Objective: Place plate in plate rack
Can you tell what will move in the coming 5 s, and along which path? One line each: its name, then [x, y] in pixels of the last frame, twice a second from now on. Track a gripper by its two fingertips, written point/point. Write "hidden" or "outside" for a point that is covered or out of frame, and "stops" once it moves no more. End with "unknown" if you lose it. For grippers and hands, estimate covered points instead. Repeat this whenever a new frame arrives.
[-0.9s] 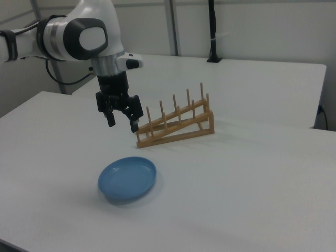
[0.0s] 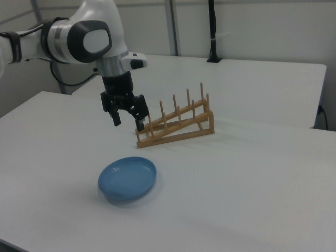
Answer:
blue plate: [128, 178] [128, 178] [128, 178] [128, 172] [130, 163] [131, 151] [138, 117] [144, 90] [143, 97] [143, 103] [143, 108]
gripper: [141, 130]/[120, 125] [157, 152]/[133, 147] [171, 175]/[148, 170] [165, 188]/[152, 186] [156, 181]/[152, 181] [155, 145]/[154, 145] [159, 91]/[157, 91] [155, 74]/[154, 74] [148, 75]/[148, 76] [149, 88]/[148, 89] [149, 92]/[148, 93]

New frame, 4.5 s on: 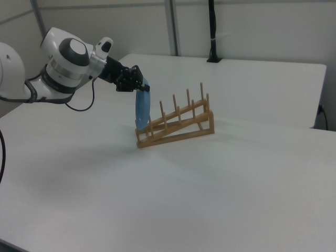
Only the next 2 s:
blue plate: [143, 103] [143, 108] [144, 112] [144, 116] [144, 116]
gripper: [149, 89]/[148, 90] [149, 93]/[149, 93] [150, 98]/[148, 99] [152, 93]/[141, 102] [140, 93]/[127, 99]

